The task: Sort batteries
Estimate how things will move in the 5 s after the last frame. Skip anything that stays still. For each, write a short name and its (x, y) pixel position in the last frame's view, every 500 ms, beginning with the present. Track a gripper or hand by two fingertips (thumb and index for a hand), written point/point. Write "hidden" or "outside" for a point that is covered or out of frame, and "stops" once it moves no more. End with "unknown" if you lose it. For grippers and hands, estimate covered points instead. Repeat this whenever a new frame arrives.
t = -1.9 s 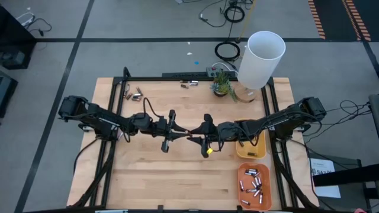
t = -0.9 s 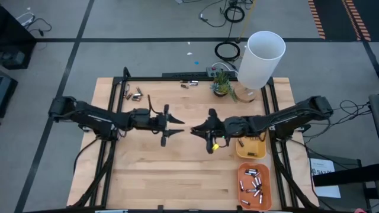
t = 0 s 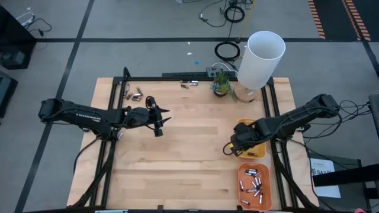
silver battery: (120, 136) (120, 136) (120, 136) (120, 136) (120, 136) (120, 136) (121, 136) (123, 138) (125, 140) (137, 143) hidden
robot's left gripper: (170, 111)/(172, 117) (171, 113)/(173, 120) (172, 116)/(173, 122) (157, 126)/(159, 131) (129, 135)/(132, 140) (131, 130)/(133, 135) (123, 130)/(125, 136) (117, 136)/(118, 141) (122, 137)/(123, 140) (142, 141)/(142, 142) (176, 139)/(176, 140)
robot's right gripper: (242, 146)/(243, 145) (248, 142)/(250, 141) (248, 143)/(253, 139) (221, 123)/(226, 118) (205, 131)/(208, 125) (204, 130)/(208, 124) (204, 132)/(207, 127) (207, 136)/(210, 129) (207, 136)/(210, 130) (207, 136)/(210, 130) (210, 138)/(212, 132)

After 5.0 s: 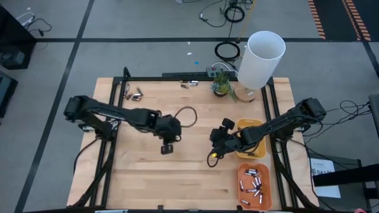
silver battery: hidden (205, 161) (229, 179) (238, 185) (226, 188) (226, 188) (226, 188) (226, 188) (227, 188) (227, 188) (228, 182)
robot's left gripper: (176, 139)/(176, 140) (205, 158)/(205, 160) (233, 175)/(233, 177) (244, 185)/(244, 185) (237, 179)/(237, 180) (221, 179)/(221, 180) (227, 182)/(225, 190) (230, 182)/(230, 191) (229, 185)/(228, 194) (227, 179)/(227, 188) (226, 178)/(226, 181)
robot's right gripper: (210, 138)/(212, 132) (227, 125)/(232, 121) (235, 125)/(240, 121) (240, 120)/(246, 117) (240, 122)/(246, 119) (239, 122)/(245, 119) (234, 127)/(239, 123) stops

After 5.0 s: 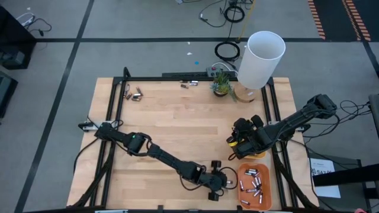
silver battery: (228, 182) (228, 177) (228, 176) (231, 177) (239, 178) (247, 177) (246, 182) (246, 177) stops
robot's left gripper: (226, 178)/(226, 181) (227, 174)/(226, 176) (229, 174)/(229, 176) (230, 175)/(230, 177) (238, 179)/(237, 181) (247, 177)/(246, 180) (248, 180)/(248, 184) (246, 178)/(243, 187) (206, 149)/(203, 156) (167, 120)/(166, 128) (141, 99)/(147, 105)
robot's right gripper: (233, 127)/(238, 123) (233, 127)/(238, 123) (233, 128)/(238, 124) (234, 129)/(240, 124) (237, 129)/(242, 124) (238, 127)/(243, 122) (238, 126)/(243, 121) (238, 127)/(243, 122) (237, 128)/(242, 123) (234, 136)/(239, 131) (233, 136)/(238, 132)

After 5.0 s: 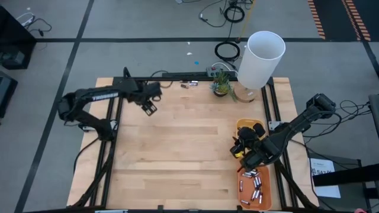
robot's left gripper: (141, 99)/(147, 105) (140, 93)/(144, 99) (138, 91)/(141, 97) (137, 90)/(141, 95) (139, 91)/(143, 96) (138, 90)/(143, 94) (136, 90)/(143, 91) (136, 90)/(143, 90) (140, 91)/(146, 91) (143, 90)/(145, 90) (165, 98)/(166, 98)
robot's right gripper: (233, 136)/(238, 132) (233, 134)/(237, 129) (231, 129)/(236, 124) stops

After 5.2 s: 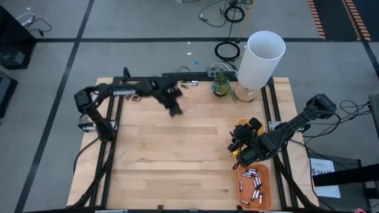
black and copper battery: hidden (203, 140) (216, 151) (233, 147) hidden hidden hidden hidden hidden hidden hidden
gloved human hand: outside outside outside outside outside outside outside outside (166, 205)/(170, 195) (167, 196)/(172, 187) (166, 197)/(170, 189)
robot's left gripper: (181, 112)/(182, 113) (202, 140)/(202, 142) (217, 147)/(216, 149) (239, 143)/(238, 145) (246, 138)/(246, 141) (242, 141)/(242, 146) (204, 125)/(204, 130) (184, 99)/(183, 105) (184, 88)/(183, 92) (185, 84)/(184, 88) (183, 90)/(183, 92)
robot's right gripper: (230, 131)/(235, 126) (231, 132)/(235, 127) (228, 140)/(231, 134) (231, 123)/(236, 118) (232, 122)/(237, 117) (232, 122)/(237, 116) (232, 124)/(236, 118) (232, 131)/(236, 126) (232, 131)/(236, 126) (235, 130)/(240, 126) (235, 127)/(240, 123)

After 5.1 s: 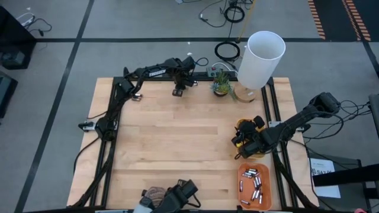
black and copper battery: (185, 87) (194, 98) (214, 121) (238, 134) (249, 137) (251, 135) stops
robot's left gripper: (183, 90)/(183, 91) (188, 86)/(187, 88) (212, 124)/(212, 126) (243, 142)/(243, 143) (249, 138)/(249, 140) (244, 130)/(244, 138) (207, 115)/(205, 123) (177, 90)/(177, 98) (185, 79)/(185, 86) stops
robot's right gripper: (235, 127)/(240, 122) (232, 130)/(237, 126) (222, 142)/(225, 136) (224, 155)/(226, 147) (225, 156)/(227, 148) (225, 157)/(227, 148) (226, 158)/(227, 150) (228, 166)/(229, 157) (228, 163)/(230, 155) (229, 160)/(231, 152) (230, 154)/(232, 146)

